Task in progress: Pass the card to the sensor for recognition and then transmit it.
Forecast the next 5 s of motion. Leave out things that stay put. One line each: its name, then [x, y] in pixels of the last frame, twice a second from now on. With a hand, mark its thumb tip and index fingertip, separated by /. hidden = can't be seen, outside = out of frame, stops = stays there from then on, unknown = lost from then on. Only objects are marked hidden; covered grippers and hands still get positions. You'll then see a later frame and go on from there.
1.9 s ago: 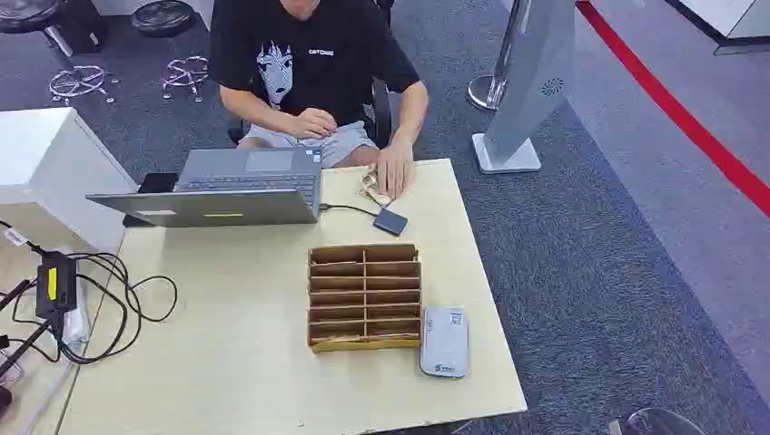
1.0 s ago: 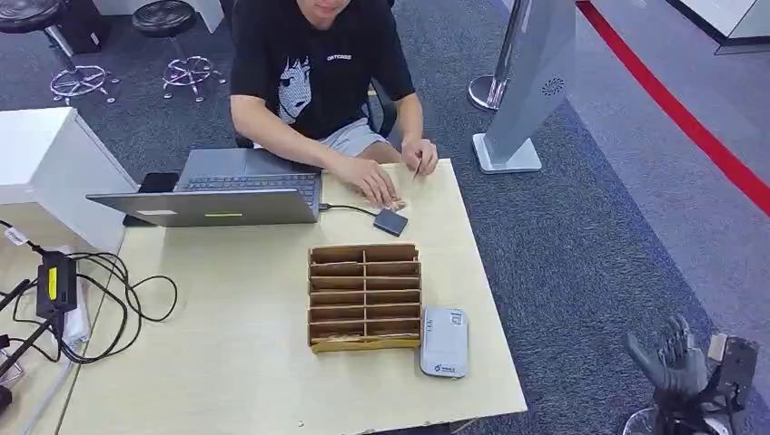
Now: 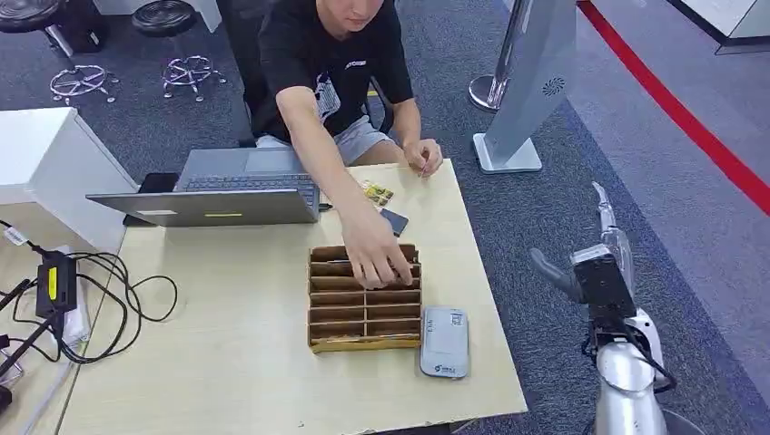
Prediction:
yellow picture card: [424, 166] [415, 151] [396, 142] [406, 179] [411, 181] [428, 189] [494, 221] [468, 261] [445, 293] [440, 292] [464, 290]
human hand on the left: [395, 267]/[409, 282] [408, 149]/[419, 157] [373, 132]/[384, 128] [372, 154]/[382, 158] [331, 121]/[334, 126] [298, 100]/[297, 107] [297, 130]/[300, 138] [305, 132]/[306, 142] [310, 135]/[311, 145] [310, 141]/[307, 148] [309, 141]/[305, 149]
human hand on the right: [421, 161]/[427, 169] [415, 156]/[421, 165] [405, 170]/[410, 180] [401, 164]/[407, 174] [402, 166]/[410, 174] [403, 169]/[413, 175] [403, 177]/[413, 179] [402, 181]/[413, 180] stops
robot hand: [532, 251]/[594, 184] [471, 223]/[513, 140] [430, 203]/[453, 123] [406, 201]/[404, 136] [407, 195]/[404, 161] [424, 196]/[421, 185] [507, 221]/[505, 211] [476, 258]/[473, 249] [449, 289]/[445, 279] [443, 289]/[438, 278] [468, 289]/[463, 278]

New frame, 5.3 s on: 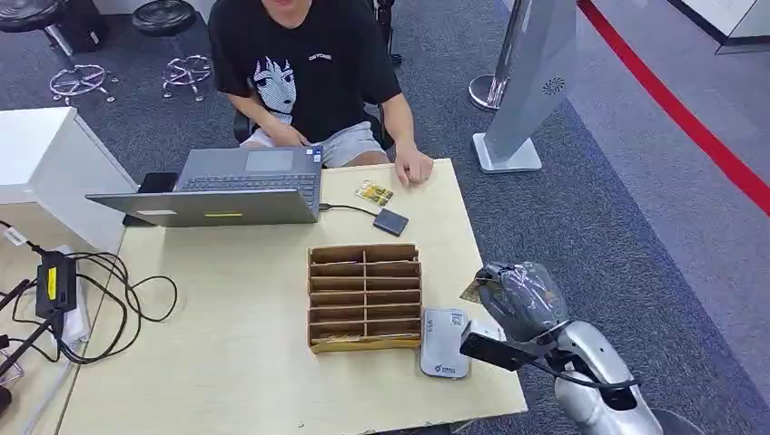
yellow picture card: [478, 288] [483, 302] [488, 316] [492, 319] [494, 281] [495, 243] [457, 168] [406, 150] [373, 160] [368, 186] hidden
white card reader: [444, 342] [444, 342] [444, 342] [446, 342] [454, 338] [463, 334] [475, 337] stops
human hand on the right: [403, 183]/[414, 180] [413, 230]/[432, 229] [424, 278]/[449, 277] [432, 314]/[463, 315] [433, 306]/[464, 311] [434, 298]/[464, 307] [463, 224]/[462, 245] [414, 170]/[416, 188] [366, 153]/[377, 167] [353, 180]/[365, 195] [353, 182]/[363, 197]
robot hand: [482, 288]/[478, 278] [486, 300]/[480, 289] [489, 312]/[483, 301] [492, 315]/[485, 303] [492, 281]/[484, 270] [492, 247]/[484, 237] [456, 172]/[451, 161] [416, 162]/[411, 130] [394, 182]/[391, 126] [396, 221]/[401, 140] [395, 242]/[396, 161]

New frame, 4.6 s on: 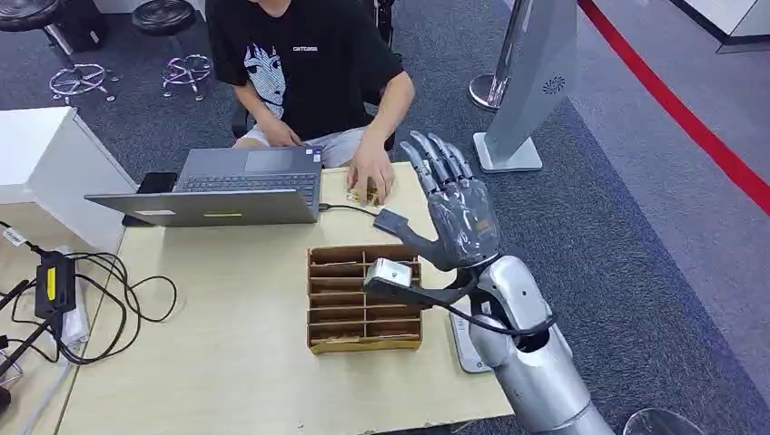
human hand on the right: [350, 185]/[362, 201] [353, 181]/[364, 197] [357, 177]/[365, 193] stops
robot hand: [396, 228]/[403, 143] [395, 246]/[394, 165] [393, 263]/[385, 188] [392, 280]/[375, 210] [377, 274]/[358, 205] [387, 268]/[371, 199] [400, 261]/[388, 192] [407, 258]/[398, 191] [411, 247]/[406, 209] [414, 246]/[410, 208] [416, 254]/[410, 190]

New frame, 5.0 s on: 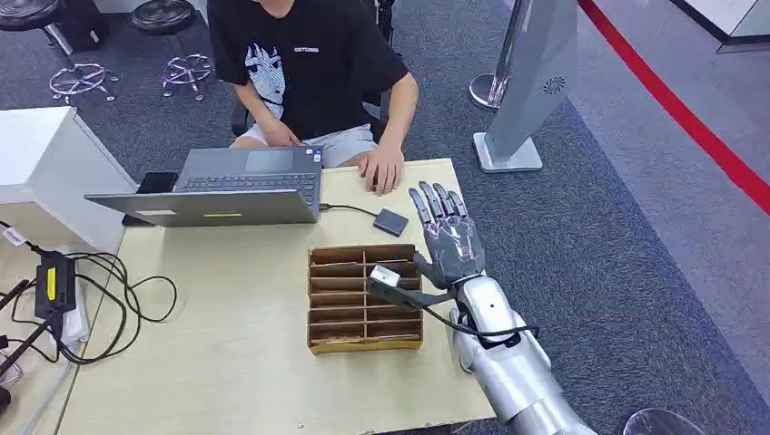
robot hand: [416, 254]/[410, 190] [432, 255]/[434, 189] [430, 273]/[433, 204] [415, 294]/[414, 223] [383, 302]/[373, 230] [369, 287]/[353, 218] [370, 277]/[356, 209] [377, 267]/[366, 199] [392, 260]/[384, 193] [388, 253]/[380, 195] [388, 242]/[376, 216]

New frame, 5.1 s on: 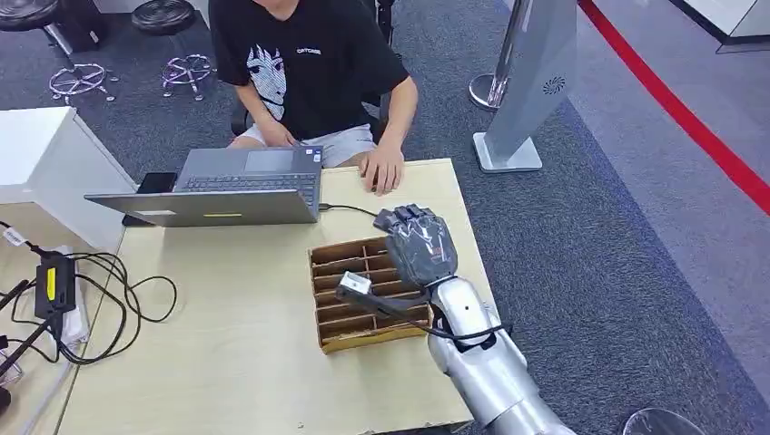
human hand on the right: [361, 173]/[368, 189] [361, 173]/[368, 189] [361, 173]/[368, 189] [361, 173]/[368, 189] [361, 173]/[368, 189] [361, 173]/[368, 189] [361, 173]/[368, 189] [361, 173]/[368, 189] [362, 173]/[367, 187] [281, 128]/[281, 145] [257, 112]/[254, 129]
robot hand: [389, 240]/[375, 221] [387, 250]/[380, 197] [387, 253]/[384, 185] [389, 253]/[387, 184] [387, 257]/[382, 190] [384, 257]/[375, 190] [385, 257]/[373, 192] [386, 257]/[373, 192] [392, 255]/[380, 192] [398, 242]/[392, 214] [411, 219]/[406, 205]

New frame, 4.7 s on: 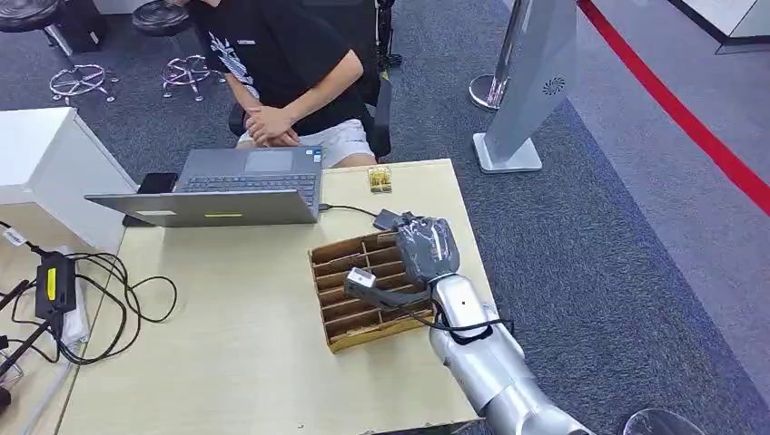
human hand on the left: [297, 138]/[292, 145] [291, 138]/[286, 146] [284, 138]/[279, 147] [298, 129]/[290, 137] [323, 111]/[334, 138] [334, 128]/[347, 156] [338, 150]/[332, 160] [322, 148]/[316, 156] [315, 139]/[310, 148] [313, 135]/[311, 145] [290, 130]/[288, 138]
human hand on the right: [249, 111]/[247, 127] [262, 114]/[259, 130] [274, 117]/[271, 132] [323, 122]/[324, 134] [394, 126]/[400, 137] outside outside [442, 193]/[454, 207] [385, 151]/[402, 166] [371, 181]/[392, 189] [370, 175]/[387, 194]
robot hand: [401, 237]/[397, 222] [417, 207]/[412, 193] [434, 177]/[428, 164] [427, 146]/[421, 133] [384, 124]/[379, 112] [363, 135]/[363, 88] [395, 142]/[416, 53] [521, 147]/[566, 57] [643, 205]/[700, 141] [675, 297]/[740, 274] outside

